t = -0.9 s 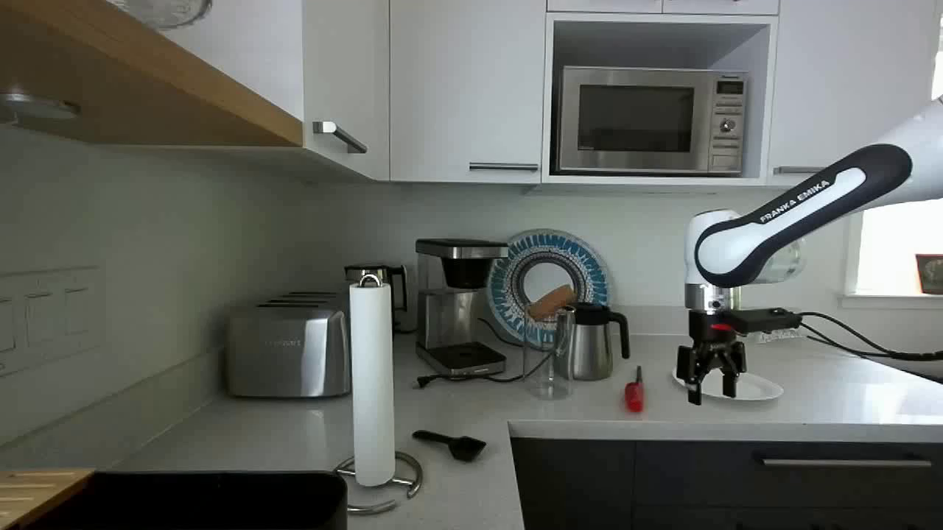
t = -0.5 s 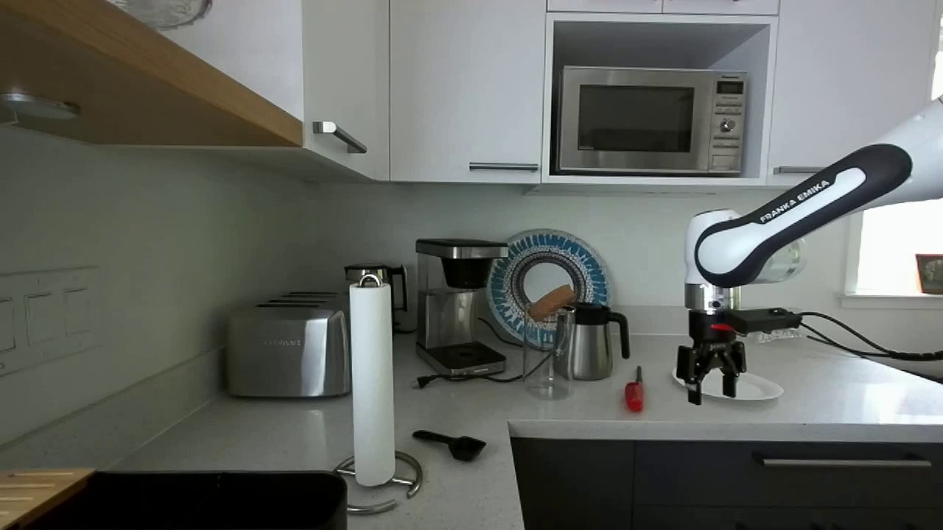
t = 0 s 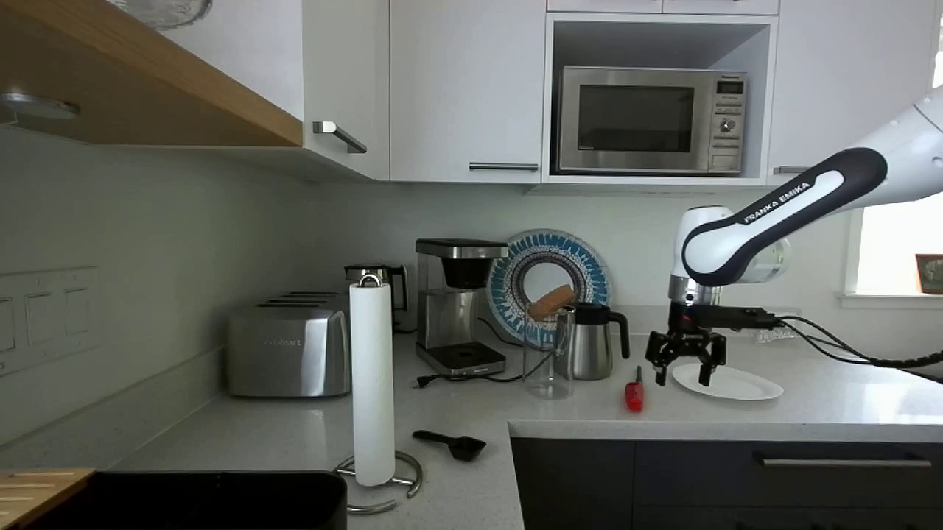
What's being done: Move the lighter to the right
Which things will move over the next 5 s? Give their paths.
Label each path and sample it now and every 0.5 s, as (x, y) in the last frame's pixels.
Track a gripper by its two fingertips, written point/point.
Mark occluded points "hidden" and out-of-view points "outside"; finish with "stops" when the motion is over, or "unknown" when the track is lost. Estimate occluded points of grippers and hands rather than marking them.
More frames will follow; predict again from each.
red utility lighter: (635, 392) (635, 392) (635, 392) (641, 386) (660, 370) (680, 354) (703, 339) (734, 327) (764, 314) (791, 314) (819, 325)
gripper: (701, 385)/(662, 385) (670, 382)/(627, 375) (659, 393)/(617, 385) (656, 397)/(616, 391) (646, 400)/(626, 397) (658, 369)/(640, 367) (730, 339)/(710, 340) (788, 315)/(767, 317) (789, 313)/(768, 316) (799, 314)/(778, 318) (829, 326)/(811, 332)

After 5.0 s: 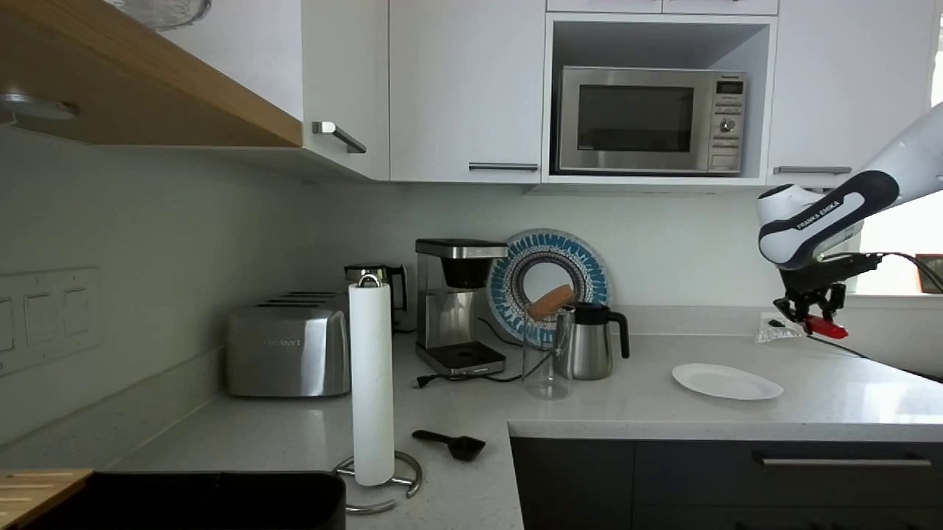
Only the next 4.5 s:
red utility lighter: (819, 325) (811, 345) (791, 358) (792, 365) stops
gripper: (829, 326)/(811, 332) (818, 348)/(800, 353) (799, 359)/(782, 362) (800, 366)/(783, 369) (798, 369)/(781, 373) (800, 368)/(780, 372) (807, 358)/(770, 365) (799, 332)/(759, 338) (793, 320)/(746, 325) (792, 305)/(738, 308)

